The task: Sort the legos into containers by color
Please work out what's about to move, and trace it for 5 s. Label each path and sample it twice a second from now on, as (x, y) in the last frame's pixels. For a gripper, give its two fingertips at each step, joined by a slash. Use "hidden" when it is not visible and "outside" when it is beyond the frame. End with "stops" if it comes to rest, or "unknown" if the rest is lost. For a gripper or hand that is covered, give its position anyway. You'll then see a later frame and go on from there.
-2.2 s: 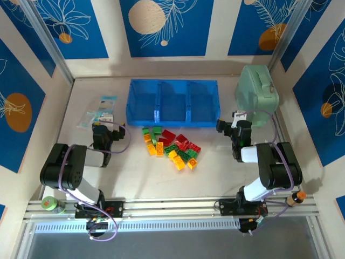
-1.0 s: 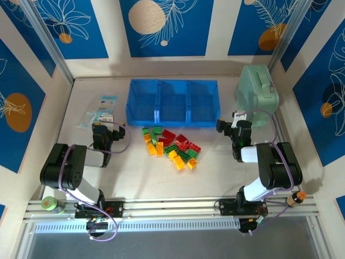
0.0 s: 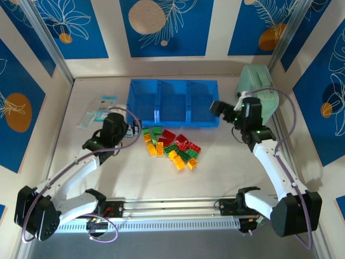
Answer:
robot's left gripper: (117, 120)/(136, 120) (138, 145)/(152, 146) (152, 147)/(163, 147) (154, 148)/(164, 148) (157, 144)/(166, 144) (158, 146)/(166, 147) (158, 147)/(165, 147) (153, 148)/(162, 148) (155, 153)/(164, 153) (155, 156)/(164, 156) (158, 154)/(164, 154)
robot's right gripper: (216, 105)/(232, 110) (193, 128)/(210, 130) (195, 131)/(211, 133) (194, 136)/(211, 138) (193, 133)/(209, 135) (193, 134)/(209, 137) (193, 134)/(208, 137) (194, 133)/(209, 136) (194, 133)/(209, 136) (194, 134)/(209, 137) (196, 136)/(211, 139)

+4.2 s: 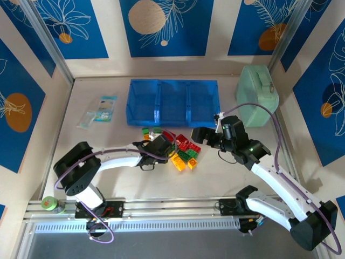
robot's left gripper: (155, 155)/(164, 156) (157, 154)/(165, 155) (157, 153)/(162, 154) (150, 132)/(155, 132) (141, 110)/(147, 109) (137, 107)/(150, 106) (133, 130)/(146, 129) (131, 147)/(144, 145) stops
robot's right gripper: (194, 133)/(209, 136) (194, 134)/(210, 138) (196, 135)/(211, 139) (197, 135)/(212, 139) (197, 137)/(212, 141) (196, 141)/(212, 144) (190, 145)/(205, 147) (177, 155)/(190, 152) (174, 163)/(186, 158) (175, 166)/(185, 161) (175, 168)/(182, 164)

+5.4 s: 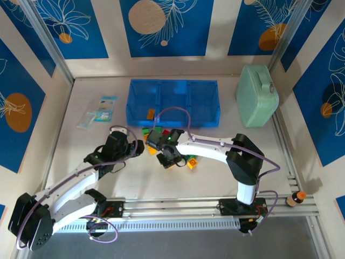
yellow rounded lego brick: (169, 161) hidden (143, 110) (142, 106) (142, 106) (142, 106) (142, 106) hidden (142, 106) stops
yellow rectangular lego brick: (151, 148) (151, 148) (151, 148) (151, 148) hidden hidden hidden hidden (141, 116) stops
robot's left gripper: (128, 146)/(141, 144) (127, 151)/(140, 149) (127, 153)/(139, 152) (135, 155)/(147, 154) (143, 150)/(155, 150) (147, 149)/(157, 148) (146, 149)/(151, 148) (139, 124)/(144, 123) (136, 110)/(150, 108) (133, 124)/(146, 123) (128, 135)/(140, 134)
robot's right gripper: (169, 162)/(174, 159) (150, 121)/(155, 119) (140, 108)/(149, 104) (146, 109)/(159, 104) (170, 118)/(184, 115) (181, 125)/(195, 124) (183, 126)/(197, 126) (183, 131)/(197, 130) (186, 135)/(199, 134) (185, 138)/(197, 137) (160, 141)/(170, 137)

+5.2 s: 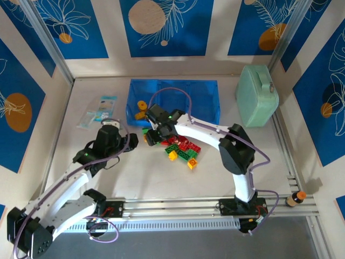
long green lego brick: (155, 138) (155, 138) (155, 138) (155, 139) hidden hidden hidden (178, 112) stops
robot's left gripper: (123, 139)/(135, 137) (120, 144)/(132, 142) (120, 145)/(132, 143) (120, 146)/(132, 143) (120, 146)/(132, 144) (126, 146)/(138, 144) (134, 139)/(145, 137) (141, 132)/(152, 131) (140, 130)/(150, 129) (142, 132)/(148, 132) (142, 130)/(147, 130)
robot's right gripper: (152, 141)/(162, 136) (150, 138)/(158, 133) (153, 139)/(159, 135) (154, 139)/(157, 137) (160, 122)/(164, 120) (172, 108)/(182, 106) (170, 115)/(183, 111) (189, 120)/(202, 118) (195, 125)/(208, 124) (199, 129)/(211, 128) (200, 131)/(212, 131)

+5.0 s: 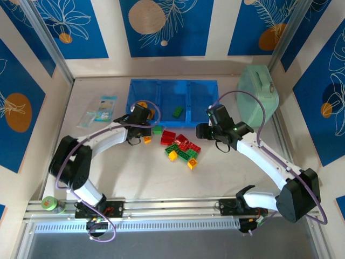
green lego brick: (157, 130) (157, 130) (157, 130) hidden hidden hidden hidden hidden hidden hidden (171, 113)
robot's left gripper: (141, 130)/(147, 130) (160, 109)/(166, 110) (164, 105)/(177, 107) (152, 129)/(165, 131) (148, 130)/(161, 131) (150, 131)/(161, 131) (154, 129)/(160, 130) (162, 117)/(169, 118) (170, 107)/(178, 108) (162, 107)/(176, 109) (146, 127)/(159, 128)
robot's right gripper: (200, 131)/(212, 130) (206, 130)/(218, 131) (211, 132)/(223, 133) (210, 137)/(222, 138) (211, 139)/(222, 141) (211, 139)/(222, 141) (211, 139)/(222, 141) (210, 140)/(221, 141) (211, 140)/(223, 141) (206, 142)/(220, 143) (193, 148)/(206, 147)

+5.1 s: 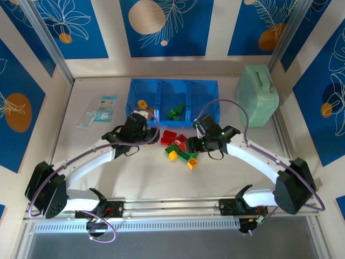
small red lego brick: (183, 146) (184, 147) (184, 147) (184, 147) (192, 130) (204, 112) hidden (209, 105) (209, 105) hidden hidden
long red lego brick: hidden hidden (194, 147) (194, 147) (194, 147) (194, 147) (194, 147) (194, 147) (194, 147) (199, 134) (204, 118)
robot's left gripper: (143, 131)/(156, 132) (133, 144)/(146, 144) (131, 145)/(144, 145) (131, 145)/(144, 146) (131, 145)/(144, 146) (130, 146)/(143, 146) (131, 146)/(145, 145) (135, 145)/(148, 144) stops
robot's right gripper: (190, 147)/(202, 145) (178, 145)/(189, 142) (179, 146)/(188, 144) (181, 147)/(188, 145) (191, 129)/(198, 128) (201, 109)/(212, 110) (199, 111)/(213, 111) (192, 139)/(206, 137) (186, 147)/(199, 144) (191, 147)/(197, 145) (198, 113)/(205, 113)

